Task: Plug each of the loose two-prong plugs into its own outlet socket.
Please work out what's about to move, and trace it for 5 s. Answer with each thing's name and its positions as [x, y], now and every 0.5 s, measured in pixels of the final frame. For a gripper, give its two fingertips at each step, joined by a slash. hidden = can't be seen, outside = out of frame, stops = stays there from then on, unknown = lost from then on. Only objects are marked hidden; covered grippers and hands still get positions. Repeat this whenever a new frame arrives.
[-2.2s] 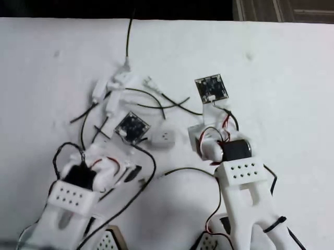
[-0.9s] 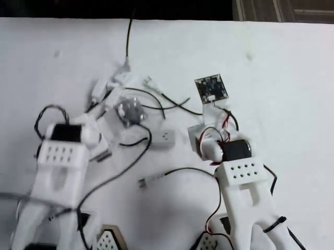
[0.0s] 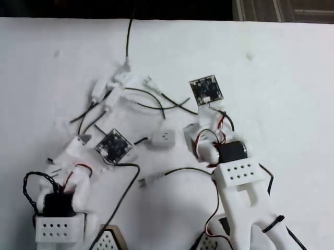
white outlet socket with short cord: [124, 156] [124, 156] [124, 156] [124, 154] [125, 158] [127, 165] [126, 169] [124, 170] hidden hidden [109, 164]
left gripper: [111, 167]/[90, 140] [112, 165]/[92, 142] [119, 164]/[106, 144] [122, 162]/[114, 149] [125, 166]/[117, 153] [130, 173]/[121, 161] [130, 176]/[120, 164] [128, 176]/[117, 166] [137, 183]/[126, 170] [130, 177]/[121, 162] [120, 170]/[110, 153]

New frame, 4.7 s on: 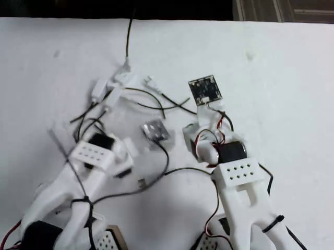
white outlet socket with short cord: hidden [109, 164] [112, 157] [117, 150] [120, 146] [121, 148] [126, 154] [127, 156] [127, 159] [132, 164] [134, 168]
left gripper: [126, 173]/[117, 158] [116, 168]/[105, 149] [117, 162]/[108, 140] [115, 158]/[104, 140] [111, 152]/[95, 132] [117, 155]/[108, 139] [125, 163]/[116, 147] [125, 165]/[115, 146] [127, 167]/[117, 149] [135, 173]/[126, 156] [140, 182]/[133, 166]

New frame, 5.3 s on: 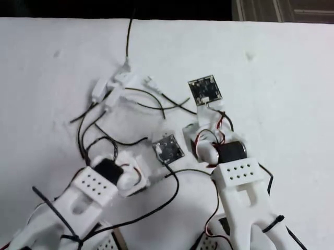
white outlet socket with short cord: hidden hidden hidden [138, 182] [133, 184] hidden hidden [127, 160] stops
left gripper: [141, 189]/[136, 173] [144, 195]/[140, 179] [143, 196]/[138, 181] [138, 191]/[129, 179] [137, 190]/[127, 178] [139, 185]/[130, 172] [134, 178]/[125, 166] [127, 172]/[117, 160] [114, 169]/[100, 155] [92, 172]/[68, 157] [92, 173]/[67, 160]
right gripper: [192, 142]/[205, 138] [195, 140]/[208, 137] [202, 138]/[215, 136] [205, 137]/[218, 135] [206, 137]/[218, 135] [206, 137]/[218, 135] [204, 137]/[216, 135] [202, 138]/[214, 135] [185, 150]/[198, 146] [164, 174]/[178, 170] [162, 179]/[170, 174]

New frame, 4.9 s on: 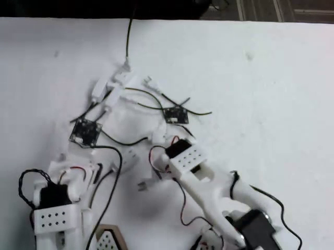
white two-prong plug with short cord: [150, 183] [167, 181] [203, 165] [211, 158] [212, 159] [213, 159] [207, 154] [186, 147] [177, 150] [176, 153] [174, 153]
right gripper: [160, 180]/[168, 175] [168, 175]/[176, 172] [196, 159]/[202, 155] [204, 152]/[210, 148] [206, 154]/[212, 149] [207, 155]/[213, 150] [201, 152]/[206, 147] [178, 147]/[183, 141] [170, 150]/[174, 144] [169, 153]/[173, 146] [167, 153]/[171, 147]

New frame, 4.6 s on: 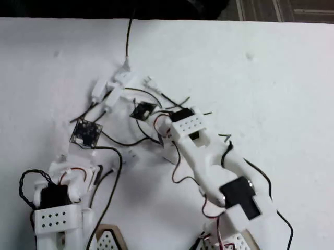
white two-prong plug with short cord: [176, 154] [174, 153] [172, 153] [169, 152] [164, 153] [164, 147] [169, 145] [175, 148] [178, 151] [177, 154] [176, 155]
right gripper: [169, 153]/[173, 147] [167, 153]/[171, 147] [164, 153]/[168, 146] [162, 152]/[166, 146] [157, 153]/[161, 147] [157, 147]/[161, 141] [162, 144]/[167, 138] [168, 144]/[174, 140] [171, 146]/[178, 142] [170, 150]/[176, 145] [170, 151]/[176, 146]

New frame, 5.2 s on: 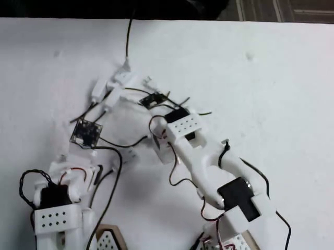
white two-prong plug with short cord: [176, 155] [179, 154] [182, 153] [184, 152] [189, 158] [183, 160] [183, 158] [181, 158] [179, 157] [179, 156] [185, 168]
left gripper: [92, 173]/[67, 160] [92, 173]/[67, 160] [92, 173]/[67, 160] [92, 173]/[67, 160] [92, 174]/[67, 160] [92, 174]/[67, 160] [92, 174]/[67, 160] [92, 174]/[68, 160] [92, 174]/[68, 160] [92, 174]/[68, 160] [80, 164]/[55, 155]
right gripper: [170, 151]/[176, 146] [172, 150]/[179, 145] [175, 149]/[181, 144] [178, 147]/[184, 143] [183, 154]/[189, 149] [177, 156]/[183, 151] [177, 154]/[183, 149] [175, 154]/[182, 149] [173, 153]/[180, 149] [173, 151]/[180, 147] [178, 161]/[185, 156]

